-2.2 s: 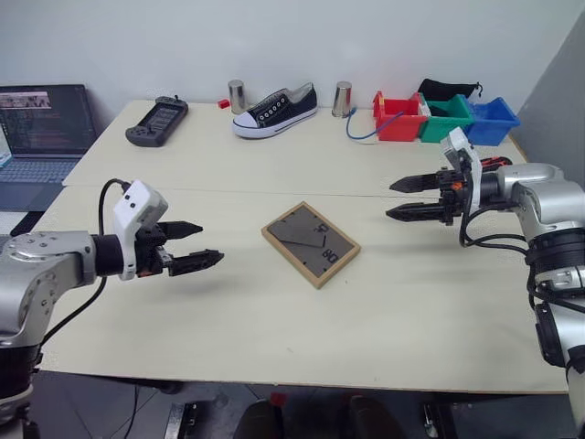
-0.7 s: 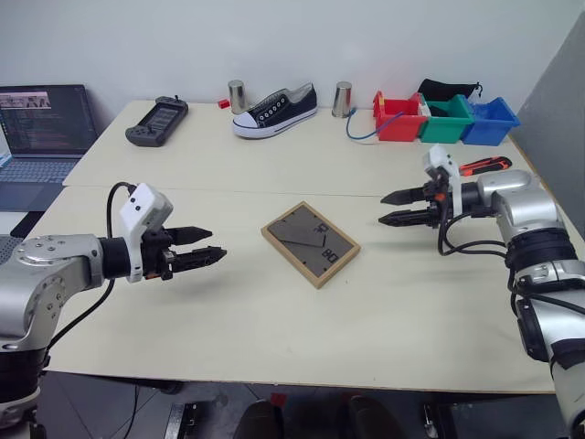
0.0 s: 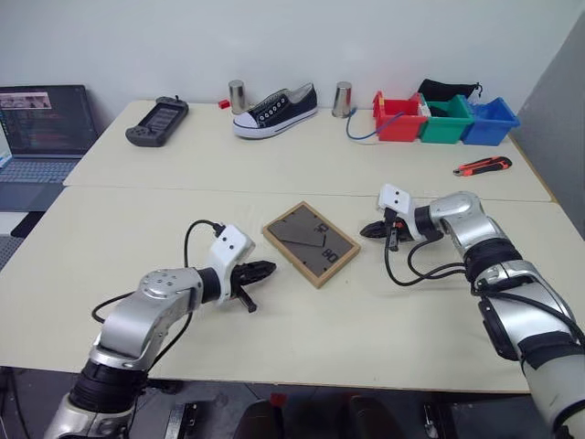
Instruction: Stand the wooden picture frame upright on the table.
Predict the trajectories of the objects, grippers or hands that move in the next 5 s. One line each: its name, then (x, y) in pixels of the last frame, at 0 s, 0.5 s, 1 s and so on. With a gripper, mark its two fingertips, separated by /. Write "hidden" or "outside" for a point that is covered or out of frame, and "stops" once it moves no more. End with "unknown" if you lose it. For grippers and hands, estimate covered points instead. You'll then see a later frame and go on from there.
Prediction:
wooden picture frame: (311, 243) (311, 243) (312, 245) (313, 247) (313, 252) (312, 253) (313, 255) (314, 256) (315, 256) (313, 257) (309, 257)
left gripper: (273, 265)/(276, 267) (281, 260)/(284, 261) (290, 263)/(293, 266) (294, 269)/(297, 272) (275, 266)/(277, 269) (266, 246)/(268, 249) (276, 239)/(277, 242) (283, 236)/(284, 239) (284, 237)/(286, 240) (281, 237)/(283, 240) (247, 243)/(249, 246)
right gripper: (361, 230)/(360, 233) (346, 232)/(345, 234) (347, 242)/(347, 245) (350, 253)/(350, 256) (348, 250)/(347, 253) (344, 248)/(344, 251) (343, 262)/(343, 264) (347, 270)/(347, 273) (352, 275)/(353, 277) (349, 280)/(350, 283) (375, 267)/(375, 270)

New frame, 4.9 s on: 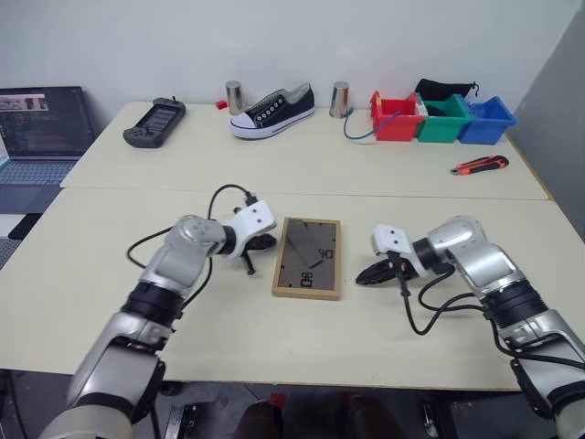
wooden picture frame: (309, 257) (309, 257) (309, 257) (309, 257) (311, 259) (306, 258) (302, 257) (300, 249) (299, 235) (296, 228) (296, 233)
left gripper: (275, 239)/(277, 241) (256, 249)/(258, 250) (266, 257)/(271, 254) (272, 269)/(284, 260) (281, 279)/(296, 272) (289, 279)/(300, 273) (296, 279)/(304, 275) (297, 274)/(304, 271) (297, 263)/(303, 260) (296, 258)/(302, 255) (297, 262)/(303, 259)
right gripper: (356, 279)/(356, 282) (368, 268)/(368, 271) (359, 269)/(359, 272) (348, 268)/(348, 271) (343, 263)/(343, 266) (338, 265)/(338, 268) (334, 267)/(334, 269) (342, 265)/(342, 268) (358, 262)/(358, 265) (358, 223)/(359, 220) (325, 192)/(325, 185)

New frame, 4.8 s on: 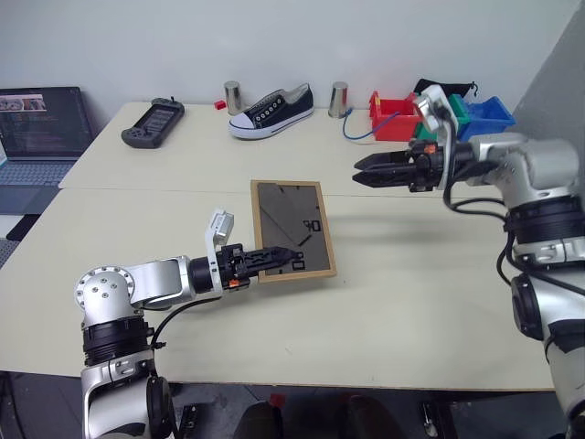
wooden picture frame: (292, 230) (301, 238) (305, 243) (304, 239) (308, 235) (305, 213) (312, 210) (314, 210) (313, 213) (316, 223) (322, 227)
left gripper: (294, 259)/(300, 255) (301, 268)/(306, 264) (303, 274)/(310, 270) (302, 271)/(308, 267) (303, 266)/(309, 262) (303, 242)/(308, 236) (314, 240)/(318, 234) (316, 240)/(321, 233) (316, 242)/(321, 236) (318, 251)/(323, 245) (305, 259)/(313, 251)
right gripper: (352, 178)/(354, 166) (297, 209)/(297, 205) (294, 219)/(299, 208) (310, 221)/(309, 217) (337, 231)/(336, 228) (370, 214)/(370, 241) (353, 210)/(357, 242) (345, 216)/(350, 245) (340, 229)/(346, 250) (342, 241)/(346, 259) (346, 243)/(351, 260)

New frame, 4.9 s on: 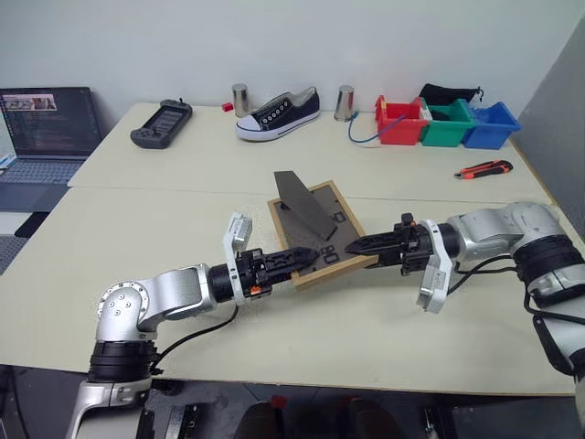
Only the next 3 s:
wooden picture frame: (321, 233) (329, 204) (325, 195) (315, 199) (309, 210) stops
left gripper: (311, 262)/(319, 253) (283, 250)/(290, 244) (260, 228)/(271, 231) (238, 201)/(261, 218) (228, 185)/(256, 211) (236, 193)/(263, 219) (239, 196)/(266, 222)
right gripper: (345, 249)/(350, 265) (350, 221)/(355, 240) (345, 200)/(347, 217) (333, 183)/(330, 194) (324, 182)/(318, 188) (324, 185)/(319, 191) (324, 187)/(318, 193)

